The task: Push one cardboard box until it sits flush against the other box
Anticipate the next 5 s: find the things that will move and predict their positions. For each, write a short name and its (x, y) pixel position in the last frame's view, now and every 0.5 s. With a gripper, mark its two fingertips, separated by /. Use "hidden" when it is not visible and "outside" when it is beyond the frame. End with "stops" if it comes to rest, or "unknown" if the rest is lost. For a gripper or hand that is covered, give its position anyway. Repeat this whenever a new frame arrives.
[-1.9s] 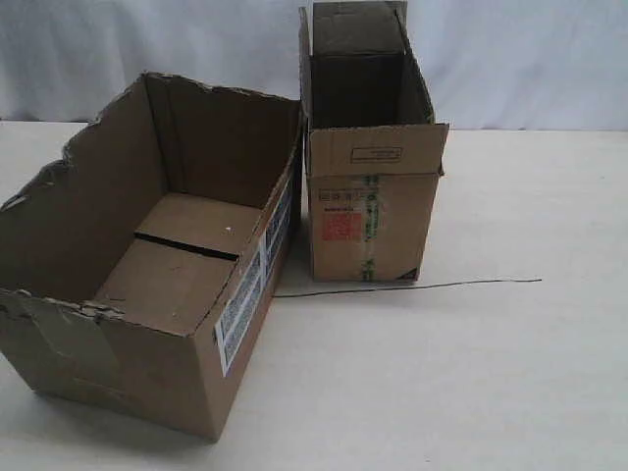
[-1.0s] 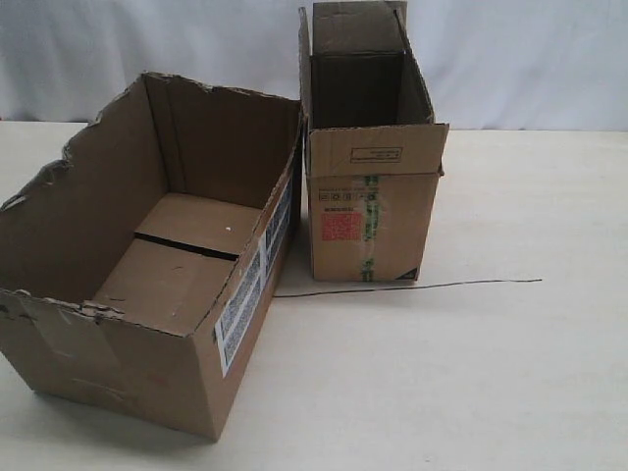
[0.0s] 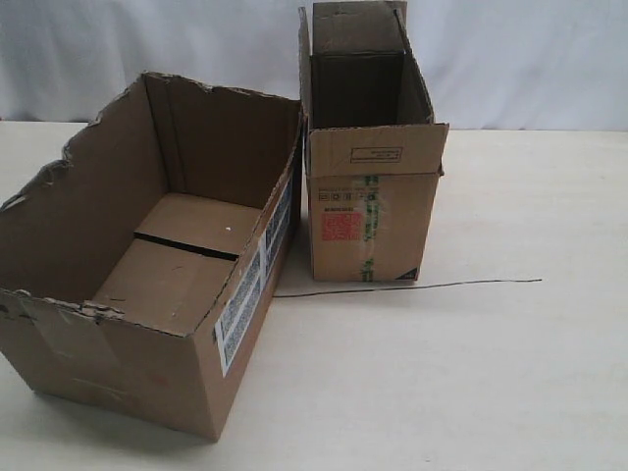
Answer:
wide torn cardboard box: (151, 255) (151, 255) (153, 253) (155, 250) (159, 243) (170, 216) (179, 193) (182, 186) (183, 186) (183, 184) (184, 178)
robot's left gripper: outside outside (13, 437)/(13, 437) (70, 414)/(70, 414) (132, 313)/(132, 313) (149, 271)/(149, 271) (175, 221)/(175, 221) (203, 185)/(203, 185) (96, 273)/(96, 273) (201, 255)/(201, 255) (228, 180)/(228, 180)

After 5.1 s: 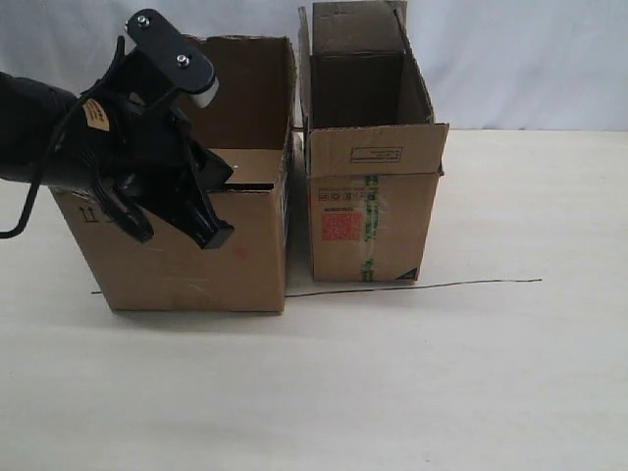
wide torn cardboard box: (184, 177) (187, 176) (188, 175) (189, 174) (197, 166) (203, 160) (203, 160) (203, 160) (211, 159) (218, 158) (222, 158)
narrow cardboard box with green tape: (369, 147) (369, 147) (369, 147) (369, 147) (369, 147) (369, 147) (369, 147) (369, 147) (376, 147) (383, 147) (389, 147)
robot's left gripper: (228, 179)/(228, 179) (201, 135)/(201, 135) (184, 265)/(184, 265) (200, 242)/(200, 242) (222, 219)/(222, 219) (194, 173)/(194, 173) outside (83, 116)/(83, 116) (141, 121)/(141, 121) (143, 121)/(143, 121) (147, 117)/(147, 117)

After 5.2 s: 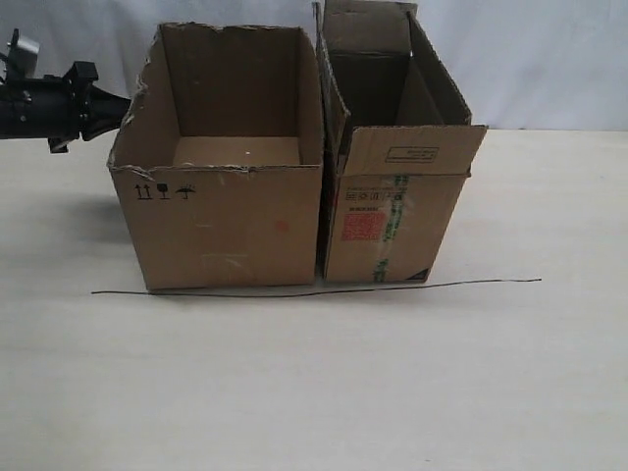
robot's left gripper: (144, 113)/(144, 113) (116, 65)/(116, 65) (133, 87)/(133, 87) (146, 93)/(146, 93) (160, 92)/(160, 92) outside outside outside outside stops

